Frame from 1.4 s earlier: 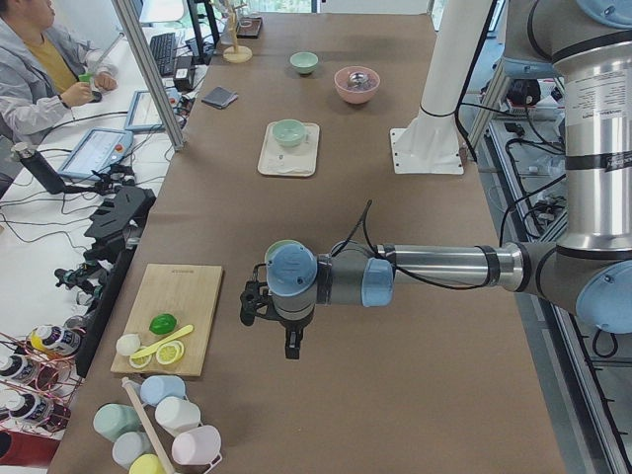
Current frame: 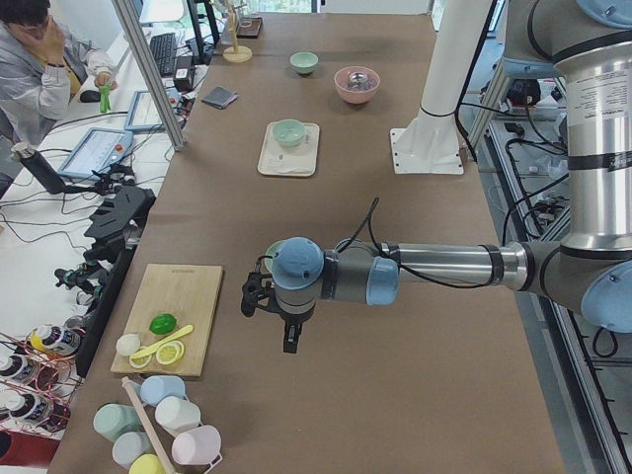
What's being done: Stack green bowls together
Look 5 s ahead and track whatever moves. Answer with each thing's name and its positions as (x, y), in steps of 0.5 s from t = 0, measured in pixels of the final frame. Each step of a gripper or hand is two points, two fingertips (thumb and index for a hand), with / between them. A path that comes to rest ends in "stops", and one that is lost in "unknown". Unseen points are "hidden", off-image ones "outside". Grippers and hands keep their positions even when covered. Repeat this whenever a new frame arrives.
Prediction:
green bowl: (304, 63) (304, 63) (304, 63) (304, 63) (304, 63) (303, 62) (300, 63) (288, 78) (282, 93) (284, 109) (285, 115)
robot's right gripper: (323, 4)/outside (320, 14)/(319, 7) (311, 40)/(311, 33) (306, 51)/(307, 44) (306, 56)/(307, 50) (307, 57)/(307, 55) (301, 55)/(301, 55) (288, 71)/(288, 71) (288, 95)/(289, 95) (291, 106)/(292, 105) (292, 110)/(293, 110)

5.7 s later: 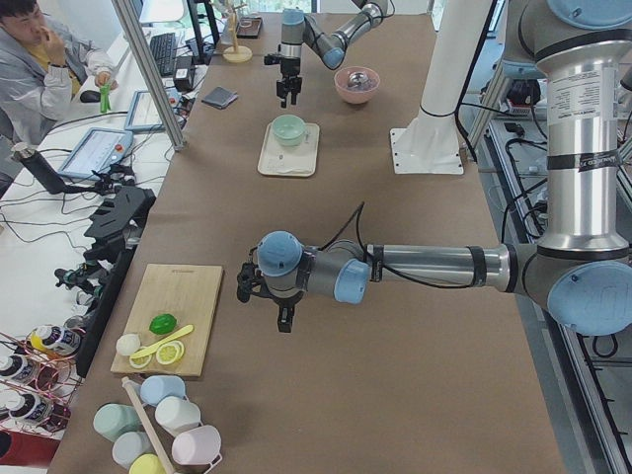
hand on the left: (41, 33)/(42, 28) (65, 50)/(68, 49) (83, 64)/(89, 67) (91, 74)/(97, 77) (99, 84)/(106, 88) (98, 85)/(104, 88) (88, 77)/(95, 80) (83, 73)/(89, 75) (86, 75)/(92, 78) (88, 78)/(96, 80) (94, 82)/(102, 86)
robot's left gripper: (288, 324)/(292, 291) (283, 309)/(286, 280) (285, 288)/(287, 264) (288, 280)/(288, 271) (285, 256)/(285, 255) (279, 186)/(279, 185) (290, 140)/(289, 139) (300, 126)/(300, 125) (297, 125)/(297, 125) (293, 125)/(292, 124) (287, 125)/(287, 124)
robot's right gripper: (280, 104)/(290, 101) (280, 78)/(292, 75) (288, 59)/(294, 55) (289, 53)/(295, 48) (291, 48)/(296, 43) (298, 39)/(302, 33) (308, 33)/(310, 27) stops

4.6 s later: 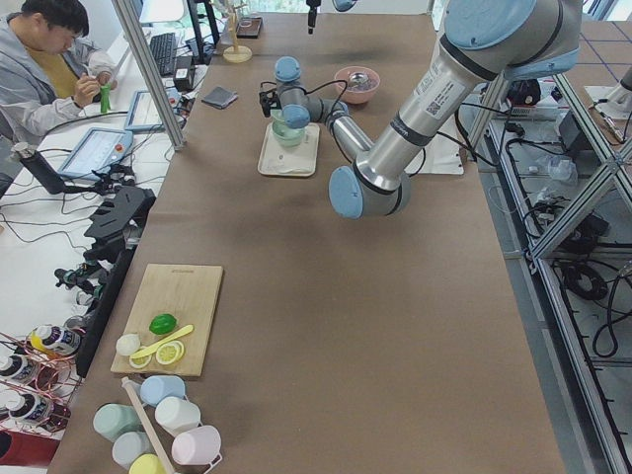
hand on the left: (89, 78)/(97, 81) (96, 83)/(103, 87) (102, 89)/(110, 92) stops
robot's left gripper: (292, 125)/(291, 124) (287, 125)/(286, 125) (286, 132)/(283, 120) (283, 144)/(279, 123) (281, 196)/(286, 174) (272, 274)/(287, 249) (279, 332)/(295, 303) (278, 331)/(294, 301) (278, 328)/(293, 297) (276, 326)/(292, 296) (278, 321)/(293, 291)

